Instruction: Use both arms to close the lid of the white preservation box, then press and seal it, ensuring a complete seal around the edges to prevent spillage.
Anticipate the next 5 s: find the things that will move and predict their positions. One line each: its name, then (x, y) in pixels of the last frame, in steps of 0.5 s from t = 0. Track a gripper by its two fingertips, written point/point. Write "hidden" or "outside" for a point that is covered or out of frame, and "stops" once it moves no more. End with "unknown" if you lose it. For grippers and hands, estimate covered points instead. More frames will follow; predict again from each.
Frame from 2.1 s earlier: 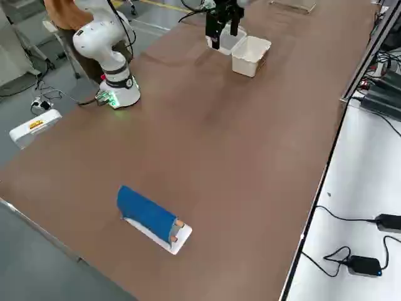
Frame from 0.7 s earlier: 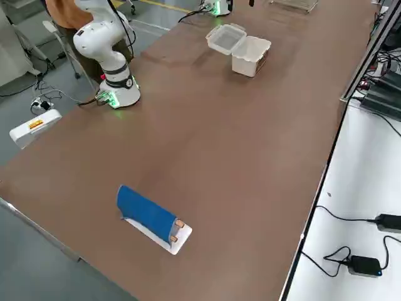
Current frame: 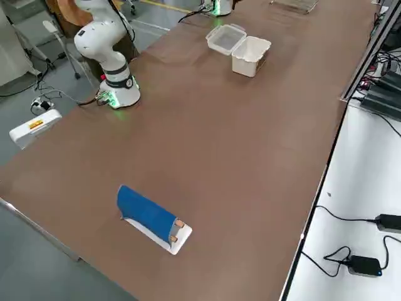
robot's left gripper: outside outside outside outside stops
robot's right gripper: (214, 8)/(232, 9) (204, 18)/(220, 18) (205, 22)/(220, 23) (204, 25)/(218, 27) (206, 30)/(220, 32) (206, 30)/(220, 32) (208, 33)/(220, 35) (211, 34)/(219, 35) (213, 34)/(221, 35) (214, 35)/(216, 35) (215, 34)/(217, 34)

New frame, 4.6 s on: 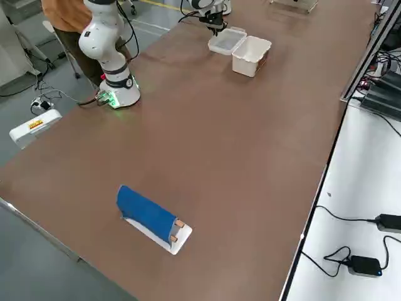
translucent white box lid: (227, 41) (228, 39) (230, 37) (233, 36) (238, 36) (243, 36) (247, 39) (251, 42) (253, 45) stops
robot's left gripper: outside outside outside outside outside outside outside (294, 7)/(294, 7) (286, 20)/(286, 20) (279, 27)/(279, 27) (268, 35)/(268, 35)
robot's right gripper: (214, 35)/(216, 35) (216, 33)/(217, 33) (219, 29)/(220, 29) (223, 23)/(224, 23) (243, 17)/(243, 17) (256, 28)/(258, 28) (266, 32)/(274, 35) (259, 31)/(259, 31) (256, 39)/(256, 39) stops

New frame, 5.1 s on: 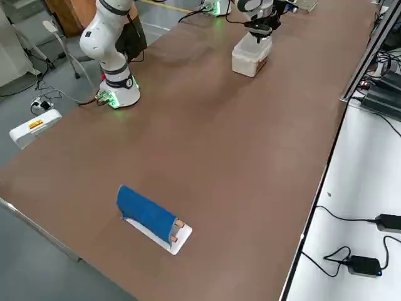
robot's left gripper: (268, 35)/(268, 35) (267, 36)/(267, 36) (265, 37)/(265, 37) (264, 38)/(264, 38) (264, 39)/(264, 39) (264, 40)/(264, 40) (264, 40)/(264, 40) (263, 40)/(263, 40) (263, 40)/(263, 40) (266, 33)/(266, 33) (276, 22)/(276, 22)

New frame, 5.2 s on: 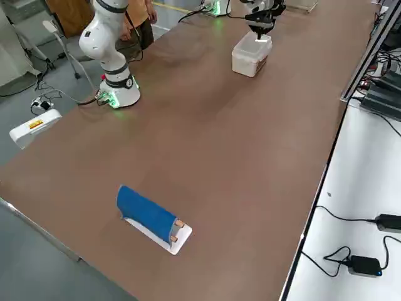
robot's left gripper: (272, 23)/(272, 23) (266, 27)/(266, 27) (254, 43)/(254, 43) (250, 49)/(250, 49) (251, 49)/(250, 49) (251, 49)/(251, 49) (251, 49)/(251, 49) (251, 49)/(251, 49) (251, 49)/(251, 49) (251, 49)/(251, 49) (258, 47)/(258, 47)
robot's right gripper: (258, 38)/(258, 38) (258, 40)/(258, 40) (251, 54)/(251, 54) (243, 60)/(243, 60) stops

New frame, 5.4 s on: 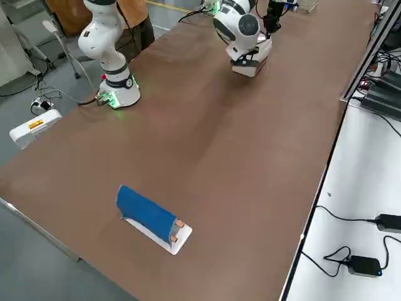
robot's right gripper: (243, 55)/(243, 55) (255, 45)/(256, 45) (272, 53)/(273, 53) (277, 51)/(277, 51) (277, 54)/(277, 53) (271, 52)/(271, 52) (270, 53)/(270, 53) stops

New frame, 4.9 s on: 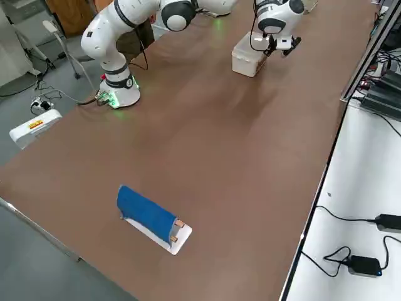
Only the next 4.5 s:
robot's left gripper: (265, 36)/(265, 36) (265, 36)/(265, 36) (265, 36)/(264, 36) (264, 36)/(264, 36) (264, 36)/(264, 36) (264, 36)/(264, 36) (270, 32)/(269, 32) (285, 14)/(284, 13) outside outside
robot's right gripper: (267, 54)/(267, 54) (267, 54)/(267, 54) (266, 54)/(266, 54) (266, 54)/(266, 54) (265, 54)/(265, 54) (265, 54)/(265, 54) (266, 52)/(266, 52) (274, 48)/(276, 47) (279, 48)/(285, 40) (263, 53)/(277, 40)

